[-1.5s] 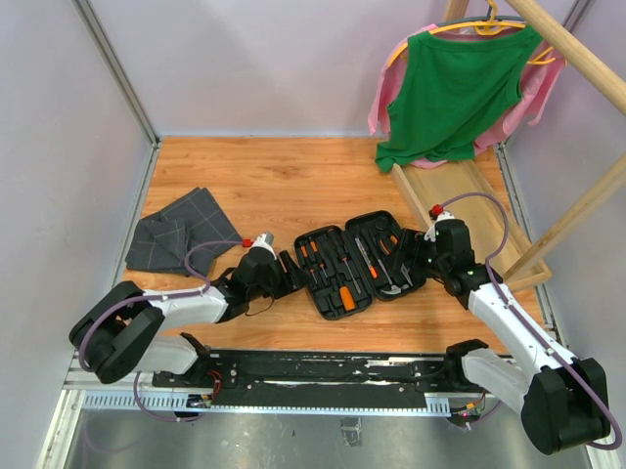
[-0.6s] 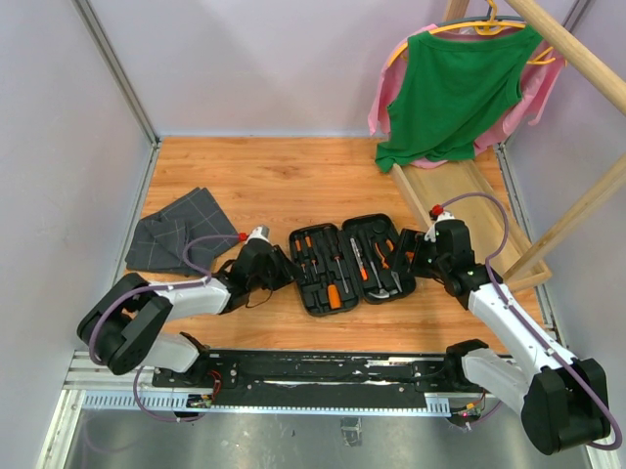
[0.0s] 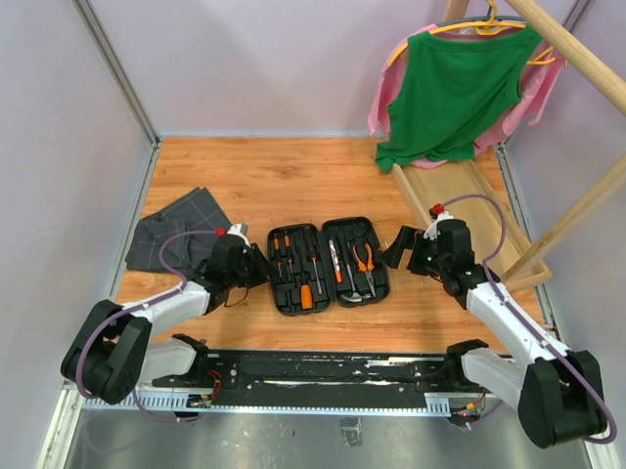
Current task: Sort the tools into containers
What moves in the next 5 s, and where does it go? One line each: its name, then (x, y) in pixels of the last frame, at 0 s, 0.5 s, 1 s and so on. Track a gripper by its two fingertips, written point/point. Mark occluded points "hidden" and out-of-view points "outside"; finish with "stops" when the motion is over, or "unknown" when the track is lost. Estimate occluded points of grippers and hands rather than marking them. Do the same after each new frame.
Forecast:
black tool case: (329, 266) (331, 265) (334, 264) (337, 262) (344, 260) (350, 258) (354, 257) (355, 257) (357, 257) (362, 260) (362, 260)
robot's left gripper: (271, 273)/(277, 271) (272, 262)/(278, 260) (276, 260)/(281, 258) (283, 254)/(288, 253) (312, 238)/(319, 236) (329, 236)/(335, 235) (336, 236)/(343, 235) (345, 235)/(352, 234) (354, 229)/(364, 228) (345, 223)/(357, 224) (310, 246)/(324, 246)
robot's right gripper: (383, 255)/(410, 260) (372, 263)/(395, 269) (366, 268)/(386, 275) (367, 267)/(387, 275) (367, 266)/(386, 273) (370, 263)/(390, 270) (396, 249)/(420, 256) (405, 253)/(431, 262) (408, 259)/(435, 268) (401, 262)/(429, 270) (381, 253)/(405, 259)

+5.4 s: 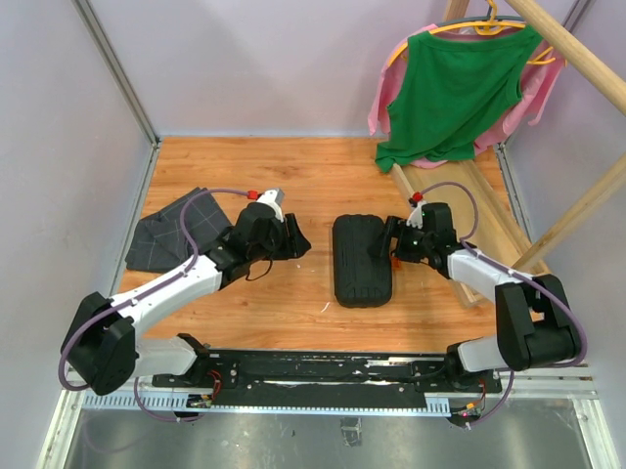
black tool case: (362, 260) (340, 267) (329, 270) (329, 270) (329, 270) (329, 270) (329, 270) (326, 270) (318, 269) (311, 269) (307, 269)
robot's left gripper: (294, 245)/(309, 244) (283, 247)/(299, 246) (275, 247)/(291, 247) (275, 239)/(296, 238) (296, 233)/(316, 235) (309, 243)/(325, 245) (312, 249)/(326, 250) (311, 247)/(325, 249) (309, 246)/(323, 248) (310, 248)/(323, 249) (310, 256)/(322, 258)
robot's right gripper: (369, 249)/(390, 253) (342, 256)/(362, 256) (334, 255)/(357, 253) (360, 240)/(390, 237) (383, 249)/(413, 255) (371, 259)/(398, 262) (362, 260)/(384, 264) (343, 281)/(361, 282) (318, 293)/(336, 292) (332, 281)/(355, 279) (343, 273)/(362, 276)

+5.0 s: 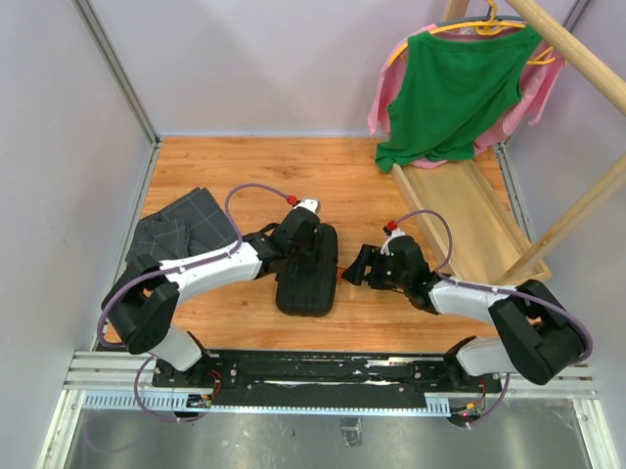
robot's right gripper: (343, 274)/(362, 277) (345, 272)/(355, 275) (343, 273)/(349, 276) (342, 272)/(348, 276) (342, 270)/(347, 274) (339, 266)/(344, 269) (334, 262)/(338, 266) stops

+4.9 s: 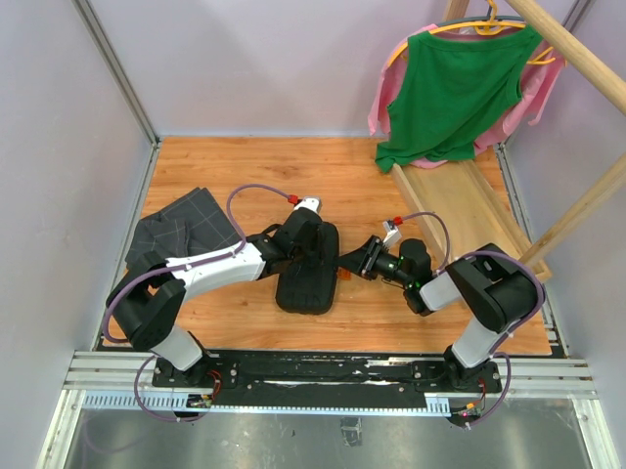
robot's right gripper: (334, 260)/(337, 263) (348, 262)/(357, 265) (347, 273)/(354, 275) (344, 272)/(349, 275) (343, 271)/(346, 273) (341, 263)/(343, 265) (339, 261)/(341, 264) (338, 263)/(341, 266) (339, 263)/(342, 267) (340, 265)/(345, 270) (341, 265)/(347, 271)

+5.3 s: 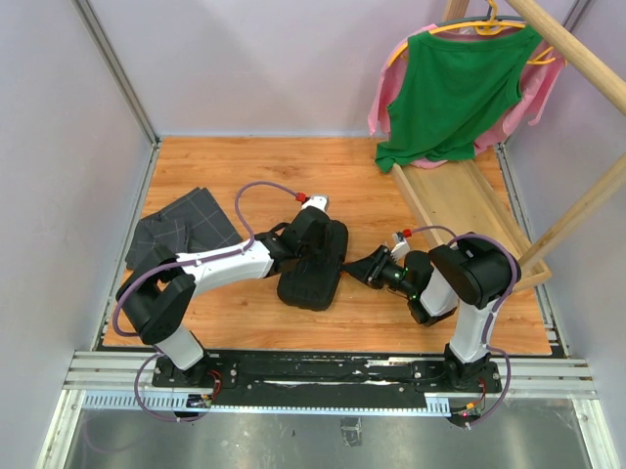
robot's right gripper: (342, 267)/(345, 270) (346, 270)/(347, 272) (352, 272)/(354, 273) (357, 270)/(360, 270) (355, 268)/(358, 268) (353, 265)/(356, 266) (343, 259)/(348, 261) (338, 253)/(344, 255) (339, 254)/(344, 256) (341, 257)/(344, 258) (342, 262)/(344, 263)

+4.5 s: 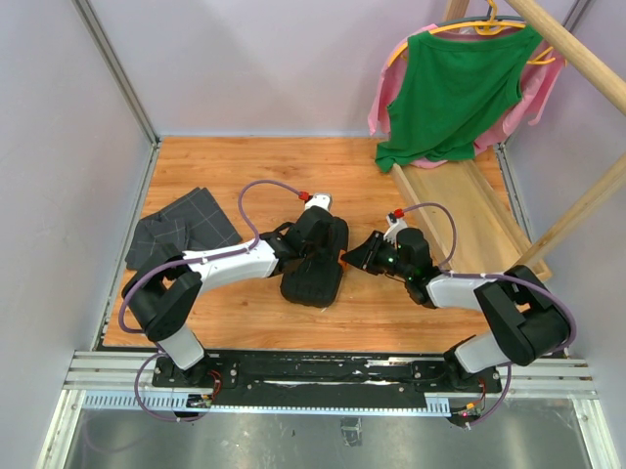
robot's left gripper: (325, 249)/(332, 250) (325, 249)/(333, 250) (326, 248)/(333, 249) (330, 249)/(337, 250) (331, 249)/(338, 250) (332, 249)/(339, 250) (332, 249)/(339, 250) (332, 249)/(340, 250) (333, 249)/(340, 250) (325, 251)/(336, 253) (279, 226)/(307, 227)
robot's right gripper: (341, 257)/(344, 258) (342, 262)/(344, 263) (341, 263)/(348, 264) (350, 261)/(359, 262) (358, 271)/(363, 272) (356, 270)/(361, 271) (356, 272)/(360, 273) (353, 271)/(357, 272) (352, 271)/(356, 271) (360, 265)/(371, 266) (384, 251)/(415, 246)

